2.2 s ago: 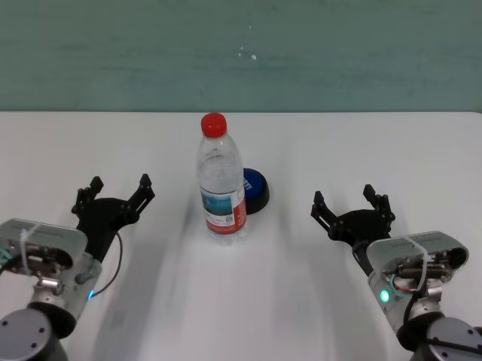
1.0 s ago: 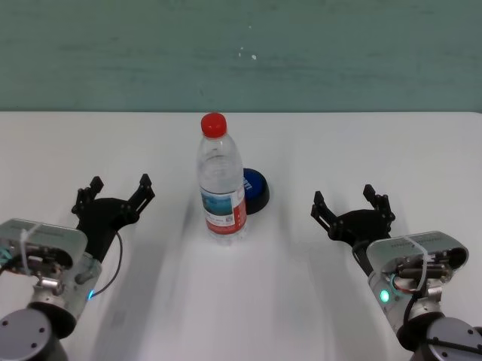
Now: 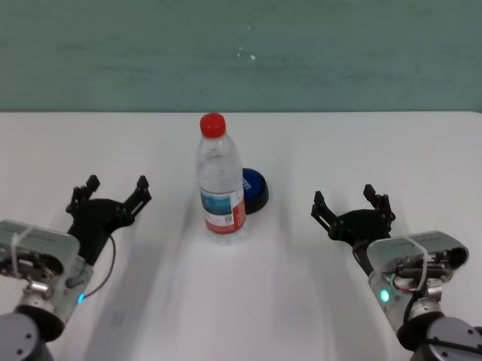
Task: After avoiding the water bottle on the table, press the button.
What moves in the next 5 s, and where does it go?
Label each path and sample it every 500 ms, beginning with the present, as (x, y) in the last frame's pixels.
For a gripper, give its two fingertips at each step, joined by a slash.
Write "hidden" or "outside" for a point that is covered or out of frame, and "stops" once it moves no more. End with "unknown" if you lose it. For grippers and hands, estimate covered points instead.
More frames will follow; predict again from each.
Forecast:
robot's left gripper: (81, 167)/(131, 177) (72, 161)/(121, 174) (69, 154)/(116, 169) (63, 159)/(110, 176) (49, 175)/(97, 195) (63, 197)/(109, 220) (105, 208)/(149, 234) (135, 205)/(178, 232) (149, 196)/(194, 221) (154, 187)/(199, 212) (149, 188)/(194, 212)

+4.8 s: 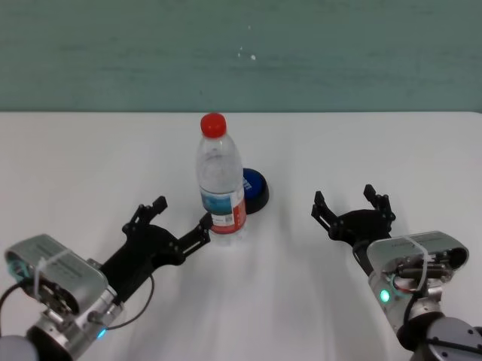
robot's left gripper: (153, 187)/(198, 211) (139, 190)/(183, 214) (114, 190)/(158, 211) (89, 188)/(133, 208) (72, 187)/(118, 205) (76, 183)/(121, 201) (102, 172)/(145, 192) (124, 153)/(166, 173) (132, 140)/(174, 159) (136, 132)/(177, 150) (134, 128)/(173, 146)

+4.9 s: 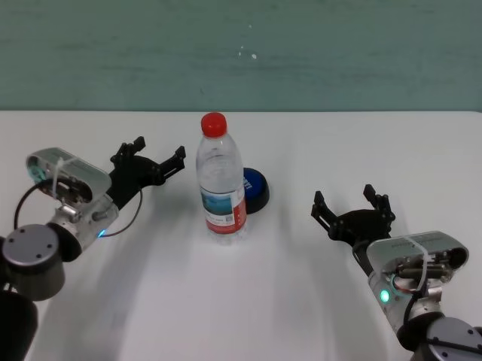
robot's left gripper: (134, 128)/(174, 146) (135, 126)/(174, 145) (142, 124)/(179, 145) (149, 122)/(185, 144) (152, 122)/(189, 145) (147, 123)/(184, 145) (125, 124)/(164, 143) (104, 129)/(144, 146) (88, 137)/(130, 154) (65, 154)/(109, 169) (56, 176)/(103, 189)

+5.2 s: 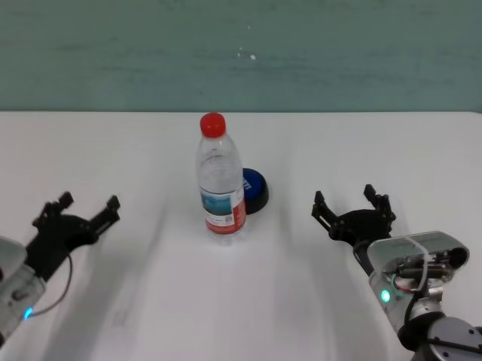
robot's left gripper: (56, 183)/(104, 195) (60, 193)/(108, 204) (70, 192)/(119, 204) (78, 189)/(128, 204) (87, 188)/(136, 205) (91, 188)/(139, 205) stops

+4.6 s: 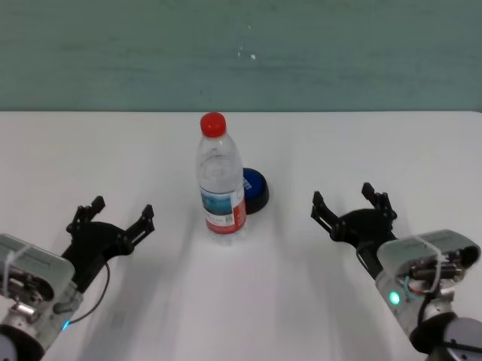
robot's right gripper: (316, 189)/(362, 181) (316, 194)/(360, 183) (309, 195)/(351, 181) (298, 187)/(338, 172) (291, 185)/(328, 168) (287, 184)/(323, 166) (285, 177)/(320, 157) (282, 173)/(317, 152) (273, 165)/(308, 142) (264, 161)/(298, 138) (256, 160)/(289, 138)

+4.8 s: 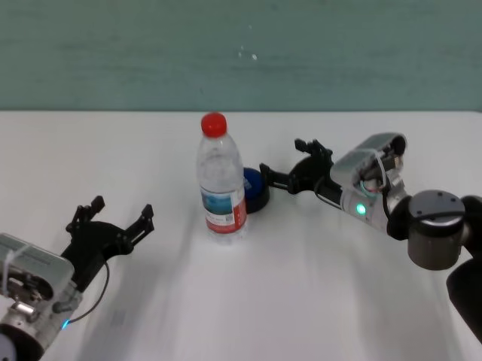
robot's right gripper: (259, 161)/(293, 138) (251, 159)/(284, 137) (245, 162)/(277, 140) (248, 167)/(281, 145) (250, 169)/(282, 149) (248, 170)/(280, 149) (248, 168)/(280, 148) (246, 168)/(278, 147) (242, 173)/(274, 153) (243, 176)/(274, 157) (241, 164)/(274, 143)

